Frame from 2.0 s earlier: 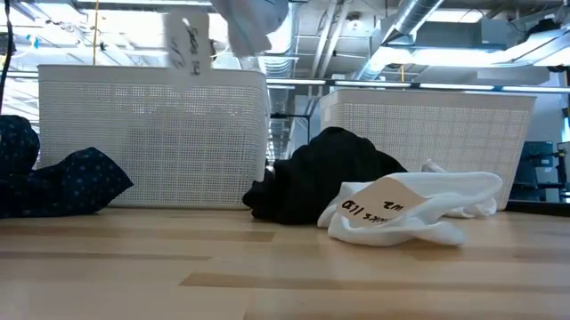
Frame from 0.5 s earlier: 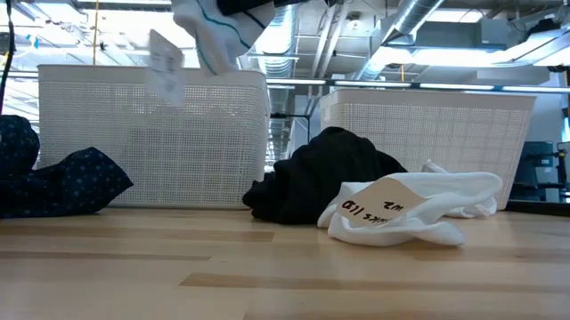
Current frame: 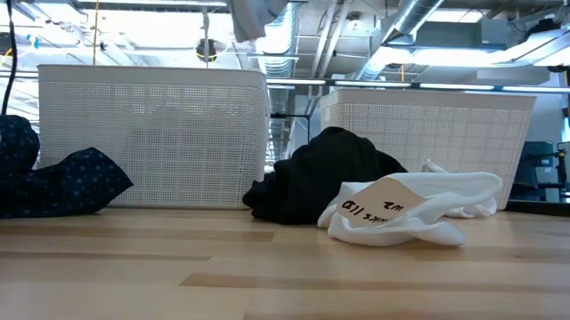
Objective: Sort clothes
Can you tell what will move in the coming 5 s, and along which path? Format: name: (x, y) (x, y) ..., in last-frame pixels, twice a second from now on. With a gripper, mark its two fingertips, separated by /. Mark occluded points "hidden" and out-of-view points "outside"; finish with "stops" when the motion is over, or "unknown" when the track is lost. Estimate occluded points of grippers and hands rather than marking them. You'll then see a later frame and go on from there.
white sock with teal stripes: (255, 7) hidden hidden (328, 7) (364, 52) (379, 80) hidden hidden hidden hidden hidden
long white socks with label: (452, 194) (452, 194) (452, 194) (452, 194) (452, 194) (452, 194) (452, 194) (452, 194) (452, 194) (456, 195) (474, 197)
robot's right gripper: outside outside outside outside (367, 51)/(367, 51) (385, 81)/(386, 81) (393, 119)/(394, 118) (407, 142)/(408, 141) (418, 159)/(419, 158) (420, 167)/(437, 163) (432, 162)/(447, 157)

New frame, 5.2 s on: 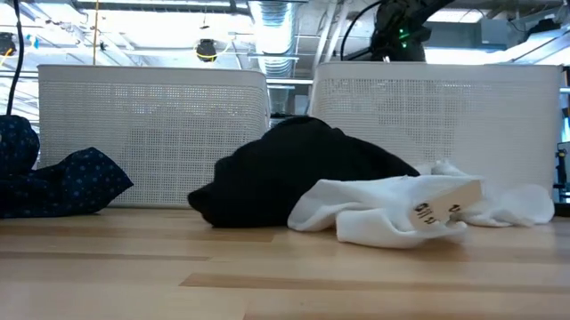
white sock with paper tag: (387, 210) (387, 210) (387, 210) (387, 210) (387, 210) (387, 210) (389, 210) (394, 210) (390, 168) (379, 80) hidden
robot's left gripper: outside outside outside outside outside (249, 42)/(208, 38) (346, 157)/(333, 169) (357, 211)/(351, 224) (361, 189)/(361, 189) outside outside
robot's right gripper: (437, 160)/(451, 154) (414, 106)/(430, 104) (397, 2)/(405, 18) outside (479, 2)/(440, 38) outside/(510, 37) outside outside outside outside outside

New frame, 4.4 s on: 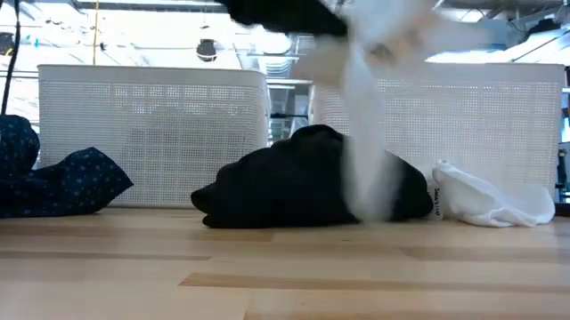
white sock with paper tag: (379, 80) hidden hidden hidden hidden hidden hidden hidden (356, 12) (383, 41) (384, 59)
robot's left gripper: (348, 24)/(348, 24) outside outside outside outside outside outside outside outside outside outside
robot's right gripper: outside outside outside outside outside outside outside outside outside (383, 38)/(383, 38) (396, 69)/(397, 69)

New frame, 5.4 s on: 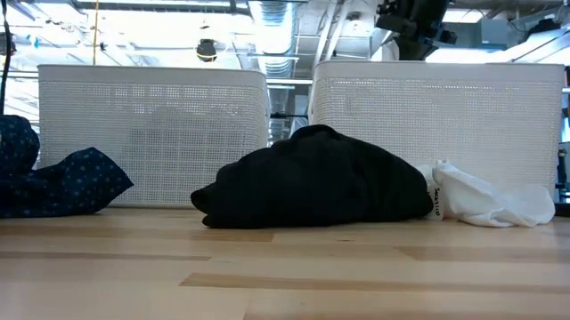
long white socks with label: (485, 198) (485, 198) (485, 198) (485, 198) (485, 198) (485, 198) (485, 198) (485, 197) (491, 173) (497, 145) (501, 119)
robot's right gripper: (399, 80)/(400, 81) (392, 80)/(404, 80) (364, 57)/(375, 61) (398, 17)/(401, 28) outside/(465, 14) (483, 107)/(477, 95) (484, 156)/(487, 135) (480, 183)/(490, 169) (473, 187)/(473, 187) (468, 87)/(468, 87) outside

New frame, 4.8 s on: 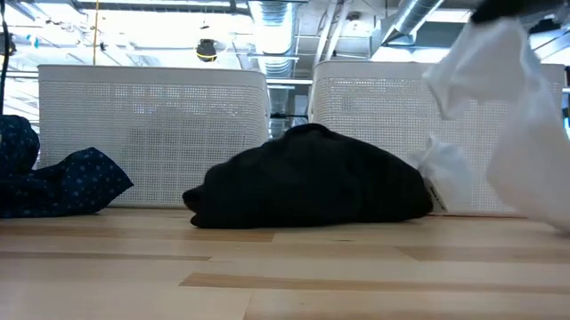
long white socks with label: (501, 130) (501, 107) (499, 117) (512, 107) (508, 103) (504, 100) (501, 96) (409, 67) (318, 39) (245, 16) (301, 16)
white perforated basket: (436, 139) (436, 139) (437, 138) (444, 137) (446, 135) (448, 134) (451, 132) stops
robot's left gripper: outside outside (379, 2)/outside (434, 41)/(450, 19) outside outside outside outside outside outside outside
robot's right gripper: (470, 15)/(470, 15) outside outside outside outside outside outside outside outside outside outside

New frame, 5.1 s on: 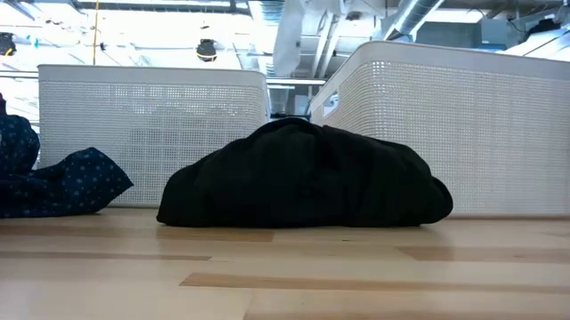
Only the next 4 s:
long white socks with label: (301, 16) (343, 25) (339, 57) (333, 83) (337, 71) (335, 70) (337, 66) stops
robot's left gripper: outside outside outside (374, 58)/(376, 57) (353, 35)/(355, 25) (353, 15)/(353, 15) outside outside outside
robot's right gripper: outside outside outside outside outside outside outside outside (345, 14)/(359, 16)

